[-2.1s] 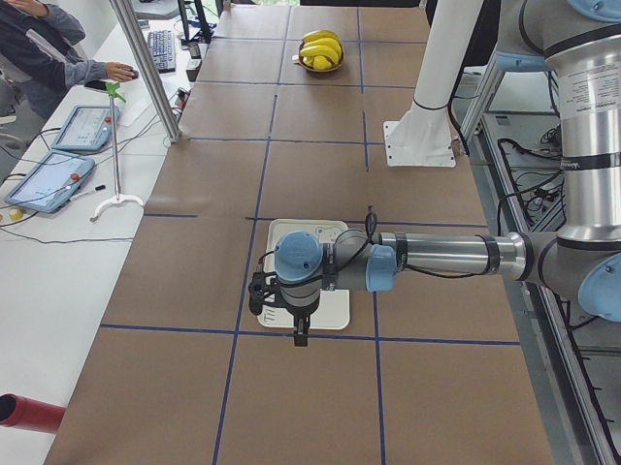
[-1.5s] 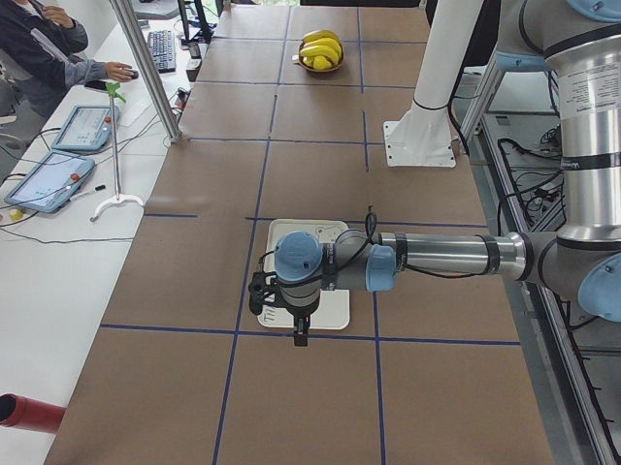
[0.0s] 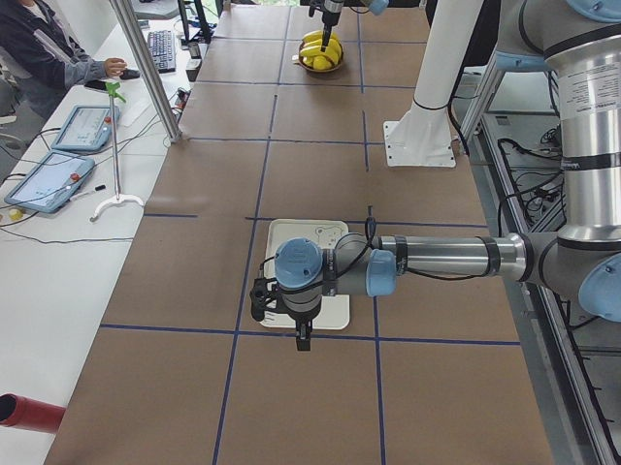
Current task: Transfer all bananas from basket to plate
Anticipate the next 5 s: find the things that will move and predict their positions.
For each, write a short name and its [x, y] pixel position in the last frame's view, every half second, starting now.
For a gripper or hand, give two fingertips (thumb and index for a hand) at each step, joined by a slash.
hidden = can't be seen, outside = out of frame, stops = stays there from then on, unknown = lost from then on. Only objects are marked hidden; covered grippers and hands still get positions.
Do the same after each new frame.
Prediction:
yellow banana: [320, 52] [320, 52] [320, 52] [319, 50] [316, 47] [312, 43] [310, 49] [310, 71] [310, 94] hidden hidden
human hand on the right: [122, 62]/[126, 66] [121, 60]/[124, 64] [114, 52]/[119, 56] [98, 28]/[103, 32] [74, 18]/[74, 19] [50, 9]/[44, 8] [34, 4]/[24, 0] [33, 4]/[22, 0] [31, 5]/[20, 0] [24, 6]/[13, 2] [17, 8]/[7, 4]
robot's left gripper: [306, 342]/[307, 306] [306, 342]/[307, 307] [306, 343]/[307, 307] [306, 342]/[307, 306] [306, 337]/[308, 302] [277, 310]/[286, 278] [254, 275]/[267, 245] [260, 229]/[271, 202] [275, 173]/[281, 148] [290, 139]/[295, 114] [299, 129]/[303, 105]
robot's right gripper: [323, 52]/[324, 41] [328, 56]/[328, 46] [329, 58]/[329, 50] [329, 56]/[329, 51] [329, 45]/[330, 41] [326, 43]/[326, 40] [315, 57]/[315, 55] [316, 82]/[317, 80] [320, 99]/[321, 99] [321, 116]/[321, 117] [323, 119]/[323, 120]

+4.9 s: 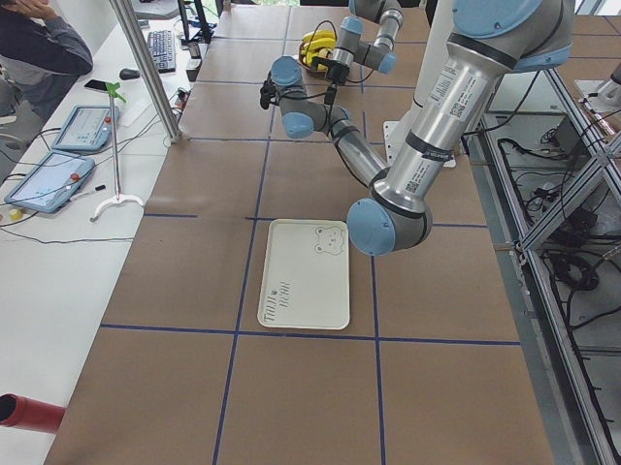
yellow banana: hidden hidden hidden [314, 119] [312, 128] [311, 137] [304, 173] [293, 224] [285, 270] [289, 284] [294, 298]
human hand on the right: [17, 8]/[6, 4] [23, 7]/[12, 2] [29, 5]/[17, 1] [35, 5]/[24, 0] [40, 5]/[31, 0] [46, 5]/[38, 0] [48, 5]/[41, 0] [48, 5]/[40, 0] [47, 5]/[39, 0] [44, 6]/[36, 0] [41, 7]/[33, 1]
robot's left gripper: [298, 130]/[302, 107] [301, 124]/[305, 101] [304, 121]/[306, 104] [305, 120]/[306, 108] [305, 120]/[306, 111] [303, 134]/[304, 125] [290, 175]/[290, 165] [277, 232]/[273, 223] [271, 281]/[266, 271] [279, 304]/[275, 294] [283, 310]/[278, 299]
robot's right gripper: [323, 119]/[323, 120] [326, 119]/[325, 121] [326, 119]/[326, 121] [326, 119]/[326, 121] [325, 118]/[325, 120] [325, 113]/[325, 116] [328, 102]/[328, 104] [317, 101]/[320, 96] [316, 87]/[319, 79] [316, 78]/[318, 70] [316, 78]/[318, 69]

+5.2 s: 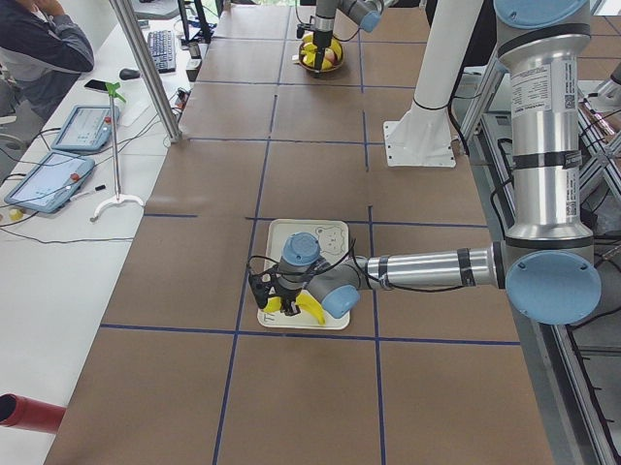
robot's left gripper: [283, 311]/[279, 299] [285, 305]/[276, 279] [286, 265]/[280, 238] [287, 251]/[282, 225] stops
robot's right gripper: [317, 79]/[319, 70] [316, 78]/[318, 70] [321, 64]/[320, 54] [330, 49]/[327, 38] [333, 42]/[328, 33] [334, 42]/[330, 34] [330, 44]/[326, 37] [330, 46]/[327, 39] [330, 48]/[327, 42] [332, 50]/[329, 45] [333, 53]/[330, 48]

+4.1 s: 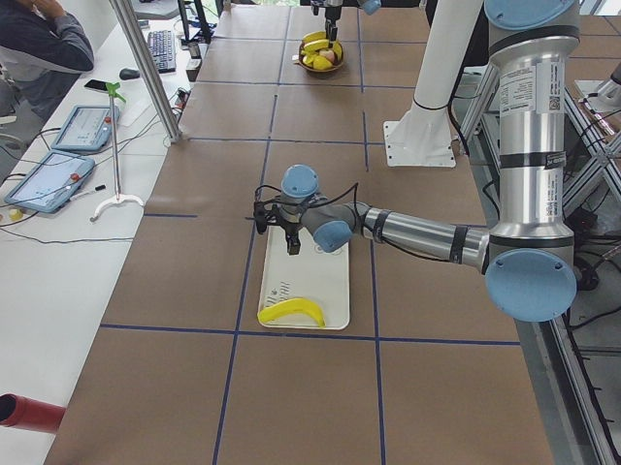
yellow banana: [324, 45] [324, 44] [324, 43] [324, 42] [318, 43] [310, 44] [308, 50] [315, 66] [323, 82] [328, 93] [328, 94]
robot's left gripper: [290, 251]/[286, 224] [290, 251]/[286, 225] [290, 252]/[286, 226] [290, 251]/[286, 225] [287, 239]/[285, 212] [281, 191]/[282, 165] [284, 152]/[283, 126] [289, 132]/[287, 107] [295, 116]/[293, 91] [307, 107]/[303, 82] [319, 106]/[315, 85]
robot's right gripper: [330, 48]/[327, 42] [332, 51]/[329, 45] [333, 53]/[331, 48] [332, 49]/[331, 46] [328, 36]/[327, 35] [317, 44]/[316, 43] [312, 60]/[312, 60] [319, 80]/[319, 80] [334, 96]/[334, 98] [337, 102]/[336, 104] [337, 103]/[336, 104]

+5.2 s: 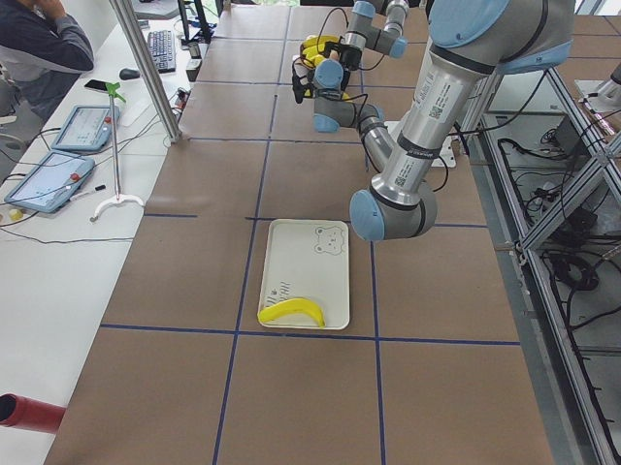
yellow banana: [328, 94] [328, 94] [327, 95] [324, 106] [317, 129] [312, 159] [307, 190] [303, 219] [300, 246] [298, 272] [296, 286]
robot's left gripper: [319, 105]/[316, 86] [319, 99]/[317, 90] [318, 100]/[317, 91] [315, 107]/[313, 99] [304, 134]/[301, 126] [296, 169]/[291, 163] [292, 209]/[286, 203] [288, 231]/[282, 225] [279, 260]/[275, 253] [281, 285]/[277, 277] [280, 301]/[274, 288]
robot's right gripper: [337, 103]/[336, 105] [338, 103]/[337, 105] [338, 99]/[337, 103] [339, 91]/[338, 95] [344, 81]/[343, 84] [334, 78]/[335, 77] [326, 72]/[327, 67] [324, 67]/[325, 60] stops

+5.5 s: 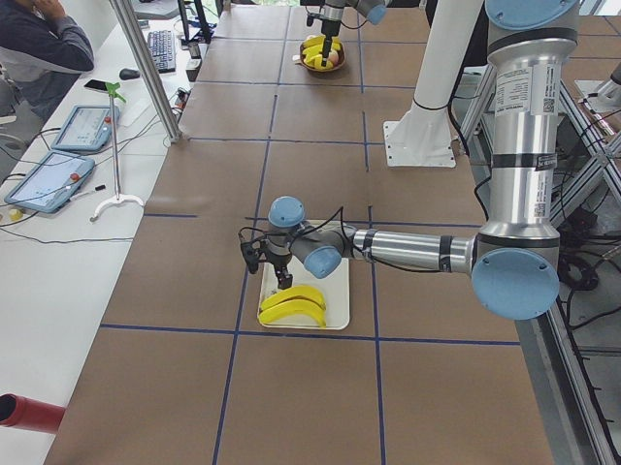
human hand on the right: [38, 8]/[29, 2] [38, 8]/[29, 2] [39, 8]/[30, 2] [39, 8]/[30, 2] [39, 8]/[33, 1] [40, 7]/[35, 1] [43, 6]/[38, 0] stops
robot's left gripper: [281, 285]/[270, 261] [292, 233]/[286, 209] [298, 221]/[292, 198] stops
robot's right gripper: [323, 67]/[325, 61] [324, 64]/[324, 56] [328, 48]/[324, 38] [330, 39]/[324, 26] [330, 40]/[323, 27] [330, 42]/[324, 29] [330, 44]/[324, 31] [328, 47]/[322, 34] stops

